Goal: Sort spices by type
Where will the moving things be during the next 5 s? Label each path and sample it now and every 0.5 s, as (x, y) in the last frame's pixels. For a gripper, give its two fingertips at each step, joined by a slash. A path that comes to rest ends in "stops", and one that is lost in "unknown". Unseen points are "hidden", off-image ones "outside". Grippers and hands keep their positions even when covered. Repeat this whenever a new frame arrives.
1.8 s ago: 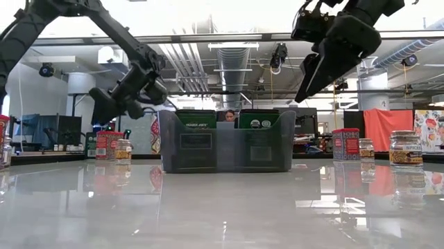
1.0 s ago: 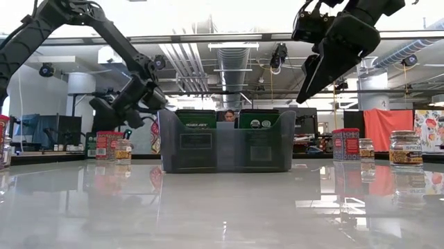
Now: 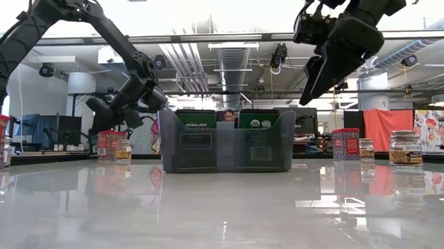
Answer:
green tea box: (101, 142) (121, 108) (166, 91) (169, 109) (168, 123) (162, 132) (162, 141) (164, 144) (164, 144) hidden hidden
robot's left gripper: (99, 134)/(94, 133) (117, 101)/(113, 102) (157, 89)/(155, 87) (165, 113)/(165, 111) (162, 121)/(162, 119) (149, 128)/(149, 125) (157, 133)/(156, 129) (155, 124)/(152, 118) (139, 134)/(134, 133) (149, 144)/(149, 144) (186, 139)/(186, 139)
robot's right gripper: (313, 98)/(303, 103) (309, 96)/(298, 101) (311, 91)/(301, 93) (321, 87)/(315, 92) (315, 84)/(308, 89) (311, 84)/(305, 89) (306, 80)/(299, 85) (290, 74)/(285, 79) (268, 70)/(264, 73) (264, 68)/(260, 71) (256, 73)/(254, 75)

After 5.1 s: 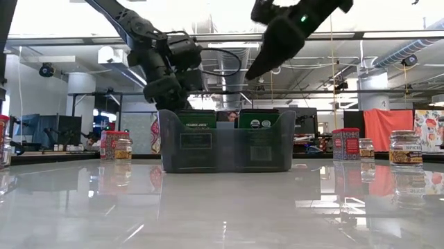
green tea box: hidden (217, 143) (217, 143) (217, 143) (217, 143) (217, 142) (206, 104) (198, 85) (199, 91) (199, 115) (200, 124)
robot's left gripper: (190, 137)/(190, 137) (169, 119)/(169, 119) (161, 116)/(161, 116) (166, 119)/(166, 119) (159, 121)/(159, 121) (158, 102)/(158, 102) (142, 99)/(142, 99) (134, 109)/(134, 109) (140, 109)/(140, 109) (145, 115)/(145, 115) (152, 126)/(152, 126)
robot's right gripper: (248, 80)/(248, 80) (211, 99)/(210, 100) (208, 118)/(206, 120) (207, 128)/(205, 130) (209, 132)/(207, 133) (209, 137)/(208, 137) (203, 90)/(203, 92) (198, 69)/(198, 72) (199, 82)/(199, 83) (200, 108)/(200, 109) (200, 116)/(200, 116)

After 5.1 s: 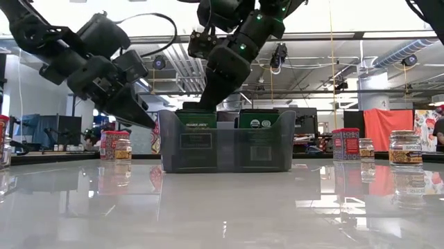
green tea box: (200, 125) (200, 125) (200, 130) (201, 134) hidden hidden hidden hidden hidden hidden hidden
robot's left gripper: (154, 128)/(154, 128) (164, 137)/(164, 137) (164, 136)/(164, 136) (170, 129)/(170, 129) (170, 130)/(170, 130) (170, 131)/(170, 130) (161, 129)/(161, 129) (164, 104)/(164, 104) (166, 100)/(166, 100) (173, 87)/(173, 87) (173, 86)/(173, 86)
robot's right gripper: (200, 116)/(200, 116) (200, 115)/(200, 116) (201, 123)/(201, 123) (201, 125)/(201, 126) (202, 128)/(203, 129) (201, 128)/(202, 129) (198, 119)/(200, 120) (256, 72)/(254, 77) (374, 100)/(379, 101) (386, 135)/(406, 132) (394, 144)/(413, 141)

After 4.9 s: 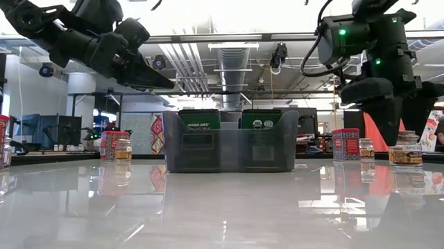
glass spice jar: (406, 149) (406, 149) (389, 84) hidden hidden hidden hidden hidden hidden hidden hidden
robot's left gripper: (173, 86)/(173, 86) (173, 87)/(173, 87) (176, 85)/(176, 85) (186, 65)/(186, 65) (188, 59)/(188, 59) (189, 57)/(189, 57) (188, 60)/(188, 60) (189, 69)/(189, 69) (185, 79)/(185, 79) (183, 80)/(183, 80) (184, 76)/(184, 76)
robot's right gripper: (393, 144)/(414, 141) (399, 146)/(412, 143) (381, 76)/(398, 80) outside outside outside outside outside (363, 62)/(395, 63) (349, 92)/(371, 88) (357, 114)/(369, 107)

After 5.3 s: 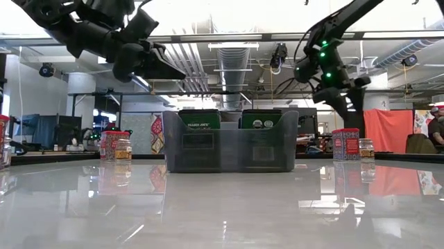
glass spice jar: (366, 149) (366, 149) (366, 149) (366, 149) (366, 149) (366, 149) (366, 149) (366, 149) (365, 149) (361, 149) (354, 149)
robot's left gripper: (185, 77)/(185, 77) (185, 80)/(185, 80) (184, 81)/(184, 81) (183, 85)/(183, 85) (183, 84)/(183, 84) (182, 87)/(182, 87) (183, 85)/(183, 85) (181, 89)/(181, 89) stops
robot's right gripper: (349, 118)/(360, 112) (342, 128)/(353, 124) (347, 133)/(356, 129) (351, 131)/(362, 125) (341, 131)/(354, 125) (343, 130)/(353, 128) (352, 127)/(359, 125) (370, 133)/(370, 133) (369, 133)/(369, 133) (365, 135)/(365, 135) (345, 127)/(345, 127)

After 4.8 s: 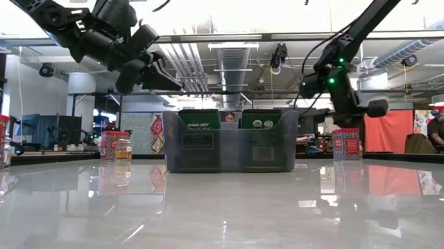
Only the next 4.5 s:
glass spice jar: (354, 149) hidden hidden hidden hidden hidden hidden hidden hidden (312, 86)
robot's left gripper: (181, 88)/(181, 88) (181, 88)/(181, 88) (185, 79)/(185, 79) (183, 85)/(183, 85) (182, 86)/(182, 86) (181, 87)/(181, 87) (181, 87)/(181, 87) (183, 84)/(183, 84) (186, 76)/(186, 76) (189, 69)/(189, 69)
robot's right gripper: (355, 135)/(355, 135) (327, 116)/(331, 115) (337, 128)/(348, 125) (349, 140)/(358, 137) (351, 142)/(359, 139) (346, 143)/(354, 142) (346, 143)/(353, 142) (348, 143)/(353, 142) (331, 114)/(337, 113) (315, 56)/(319, 59)

